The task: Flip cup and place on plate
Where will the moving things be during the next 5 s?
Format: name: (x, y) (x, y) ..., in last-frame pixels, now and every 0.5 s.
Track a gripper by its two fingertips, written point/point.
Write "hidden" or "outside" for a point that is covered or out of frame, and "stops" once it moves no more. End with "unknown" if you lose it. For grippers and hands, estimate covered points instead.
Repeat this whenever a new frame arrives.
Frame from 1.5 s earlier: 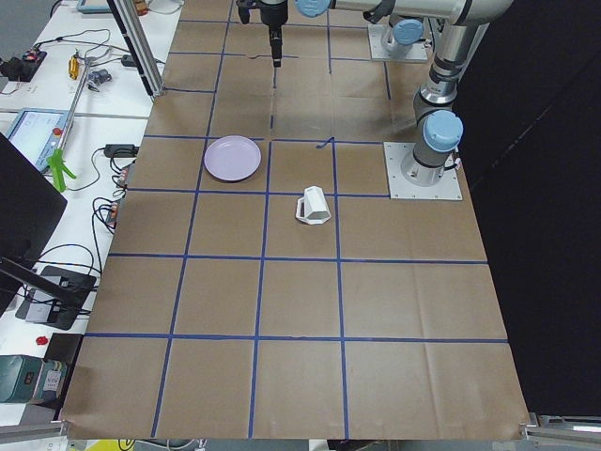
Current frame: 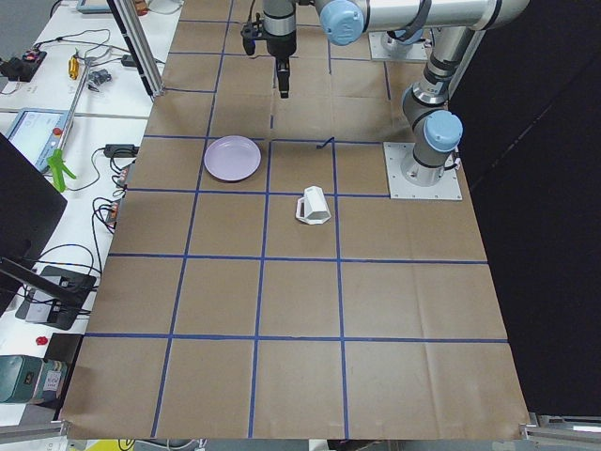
white faceted mug: (314, 206) (314, 206) (314, 206) (314, 206) (314, 206) (314, 206) (314, 206) (314, 205) (314, 205) (311, 192) (307, 174)
black gripper: (285, 98)/(284, 94) (293, 140)/(293, 136) (302, 182)/(302, 177) (309, 211)/(309, 207) (313, 206)/(313, 210) (318, 202)/(317, 212) (319, 201)/(318, 213) (318, 203)/(318, 212) (317, 205)/(317, 211) (315, 193)/(315, 197) (311, 171)/(311, 176)

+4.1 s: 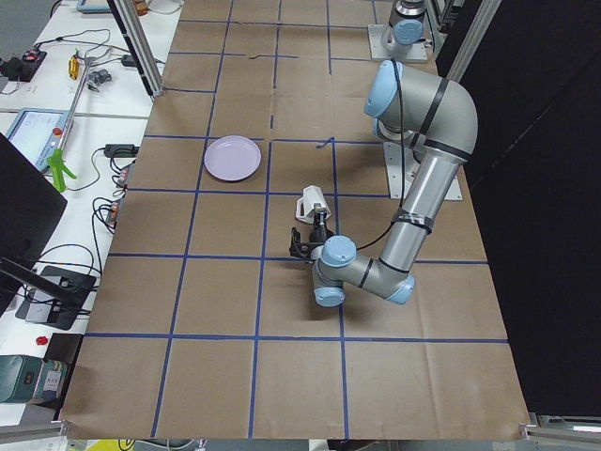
white faceted mug: (314, 205) (311, 190) (305, 169) (293, 132) (265, 116) (253, 125) (243, 135) (235, 145) stops
black gripper: (317, 206)/(317, 210) (315, 191)/(315, 195) (309, 165)/(310, 169) (295, 113)/(296, 119) (267, 114)/(267, 109) (256, 120)/(256, 116) (246, 126)/(246, 122) (238, 132)/(238, 129) (237, 137)/(236, 134) (233, 140)/(237, 129) (234, 125)/(241, 106)

